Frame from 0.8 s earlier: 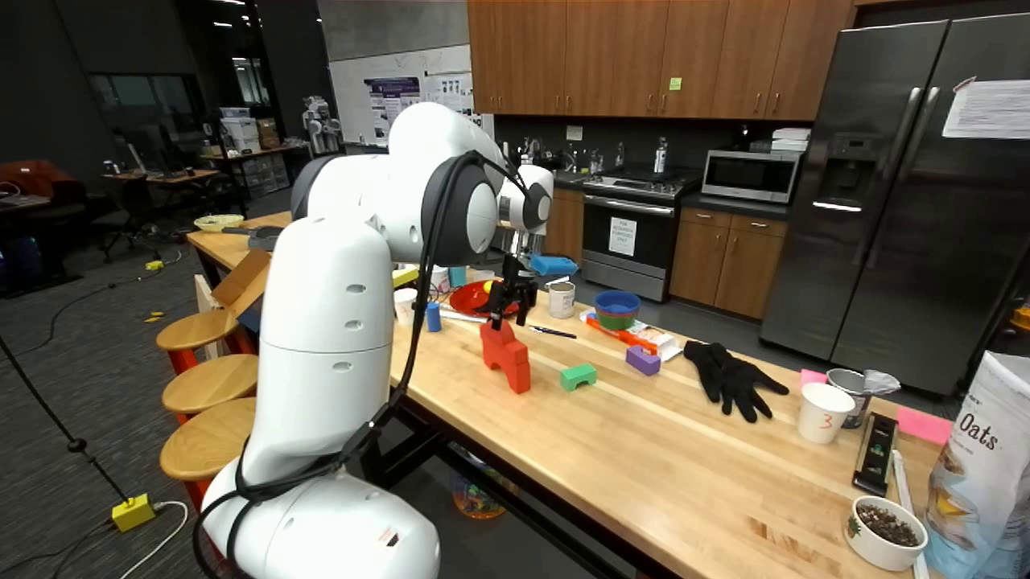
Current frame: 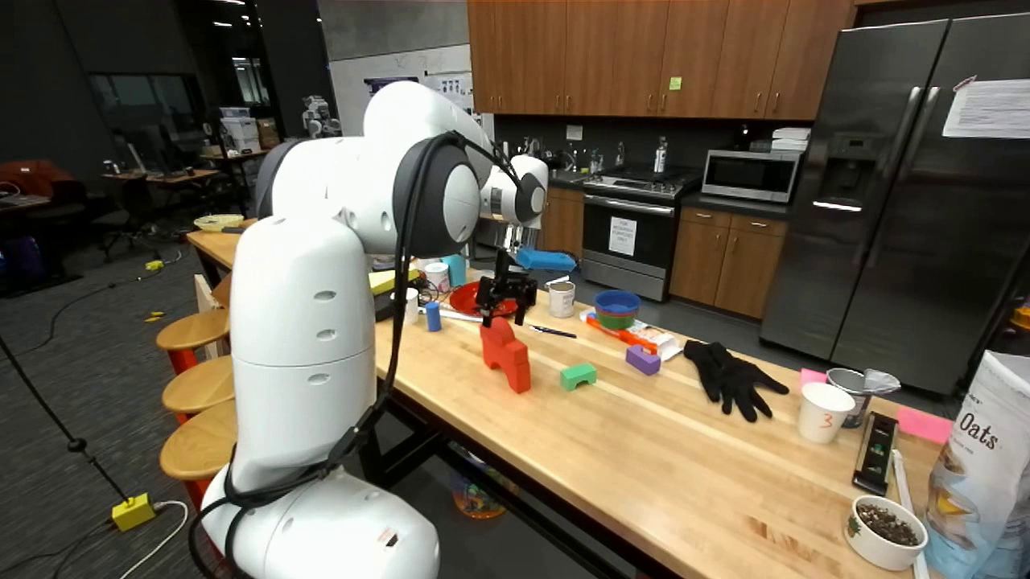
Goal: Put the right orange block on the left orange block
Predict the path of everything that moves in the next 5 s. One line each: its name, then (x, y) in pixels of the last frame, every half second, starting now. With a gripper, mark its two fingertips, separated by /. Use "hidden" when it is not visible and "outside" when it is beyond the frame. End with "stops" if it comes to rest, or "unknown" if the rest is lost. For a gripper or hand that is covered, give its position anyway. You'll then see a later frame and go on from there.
gripper: (517, 326)/(488, 329) (507, 323)/(470, 321) (490, 310)/(449, 312) (475, 293)/(437, 309) (455, 303)/(423, 325) (454, 318)/(423, 339) (453, 356)/(418, 376) (415, 466)/(367, 491) (415, 468)/(367, 494) (441, 398)/(397, 439) (398, 333)/(358, 393)

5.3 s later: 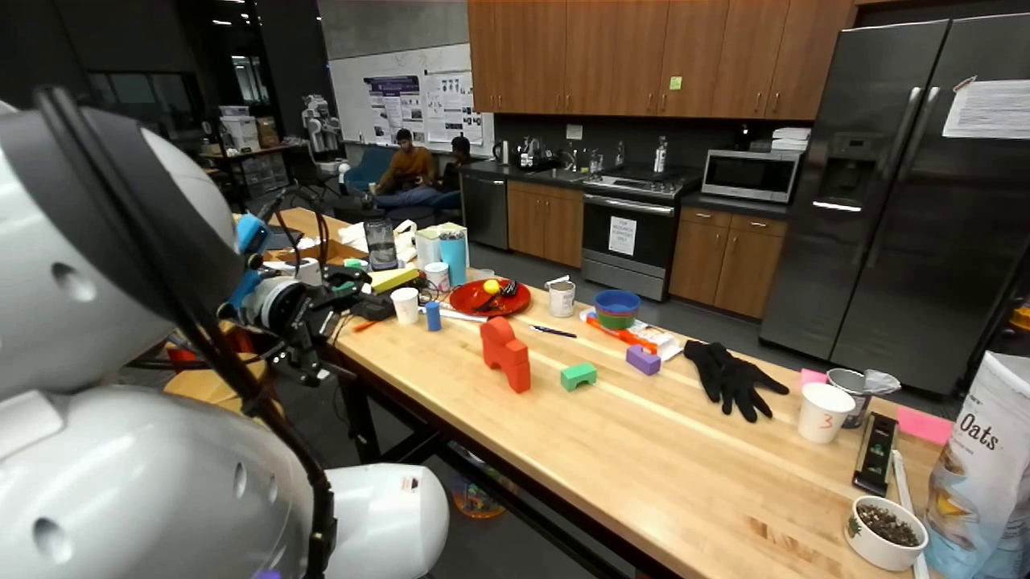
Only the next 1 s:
gripper: (391, 308)/(358, 373) (357, 236)/(341, 304) (334, 204)/(330, 266)

